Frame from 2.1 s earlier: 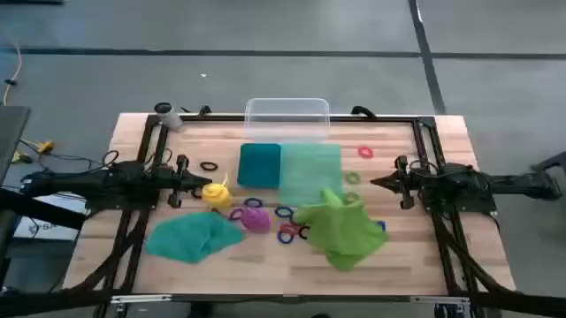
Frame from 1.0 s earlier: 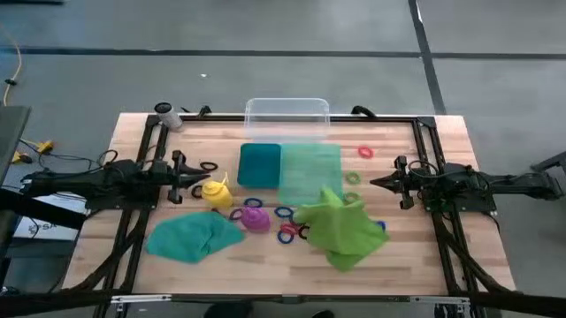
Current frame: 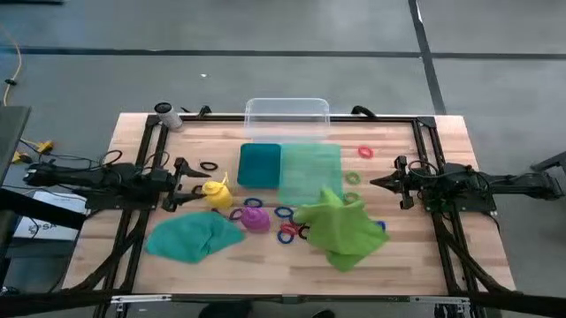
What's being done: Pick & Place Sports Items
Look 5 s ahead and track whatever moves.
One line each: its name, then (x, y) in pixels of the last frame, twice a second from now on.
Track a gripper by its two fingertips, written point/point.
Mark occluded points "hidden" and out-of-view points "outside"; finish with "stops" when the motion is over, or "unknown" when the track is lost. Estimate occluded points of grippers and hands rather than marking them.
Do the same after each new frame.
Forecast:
yellow bottle: (218, 194) (218, 194) (218, 194) (218, 193) (231, 171) (244, 149) (259, 116) (269, 109) (270, 112) stops
left gripper: (207, 195)/(212, 177) (211, 195)/(215, 178) (216, 194)/(219, 179) (220, 193)/(222, 180) (235, 172)/(232, 158) (249, 151)/(242, 135) (267, 112)/(262, 97) (279, 101)/(270, 90) (282, 104)/(272, 94) (282, 109)/(272, 99) (280, 109)/(270, 99)

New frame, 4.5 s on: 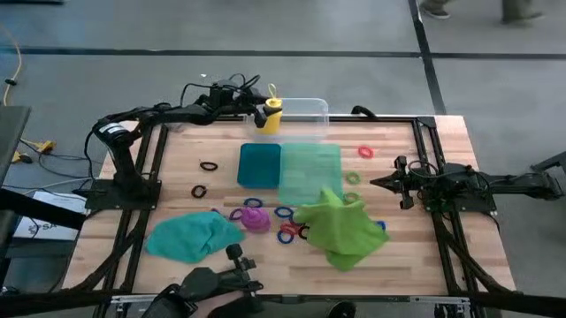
left gripper: (282, 109)/(272, 99) (280, 109)/(270, 99) (278, 110)/(267, 100) (274, 112)/(264, 101) (273, 113)/(263, 102) (272, 115)/(261, 103) (272, 111)/(264, 99) (268, 104)/(262, 93) (256, 117)/(250, 105) (235, 148)/(233, 134) (209, 166)/(210, 148)

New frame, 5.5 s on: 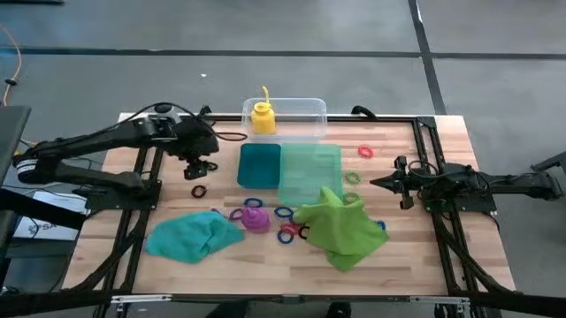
left gripper: (209, 166)/(210, 148) (207, 169)/(209, 152) (208, 170)/(209, 154) (207, 170)/(208, 154) (207, 171)/(208, 156) (207, 172)/(208, 158) (207, 172)/(207, 159) (206, 171)/(207, 160) stops

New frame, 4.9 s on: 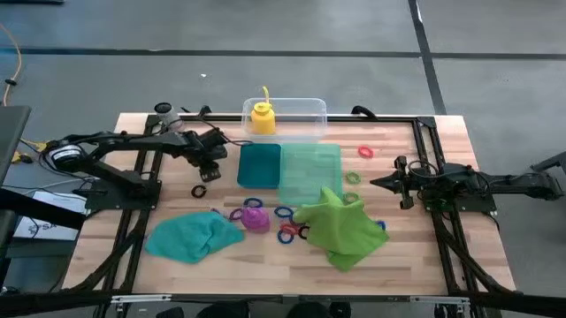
black hair tie: hidden hidden hidden (239, 161) (255, 158) (261, 166) stops
left gripper: (209, 168)/(209, 164) (212, 167)/(212, 163) (222, 165)/(222, 161) (240, 162)/(240, 158) (256, 158)/(256, 154) (263, 164)/(262, 154) (254, 166)/(253, 154) (227, 172)/(225, 160) (203, 180)/(200, 168) (197, 189)/(193, 178) (199, 194)/(194, 184)

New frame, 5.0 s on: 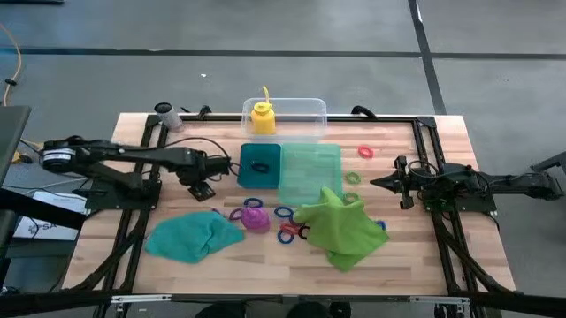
left gripper: (199, 194)/(194, 184) (200, 193)/(196, 187) (200, 191)/(199, 187) (213, 181)/(211, 177) (239, 169)/(238, 166) (253, 166)/(253, 160) (257, 167)/(257, 156) (250, 171)/(250, 160) (240, 176)/(240, 165) (229, 190)/(230, 179) (218, 206)/(221, 195)

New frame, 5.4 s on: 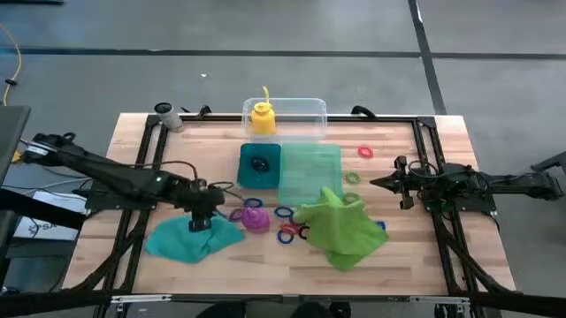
teal cloth: (194, 237) (194, 237) (194, 237) (194, 237) (194, 237) (208, 228) (217, 217) (234, 195) (254, 175) (289, 165) (323, 155)
left gripper: (210, 219)/(213, 208) (204, 228)/(210, 216) (206, 228)/(210, 220) (208, 229)/(210, 224) (210, 228)/(211, 224) (212, 215)/(214, 211) (213, 210)/(214, 208) (224, 181)/(225, 178) (242, 156)/(242, 154) (283, 151)/(283, 148) (324, 146)/(324, 143)

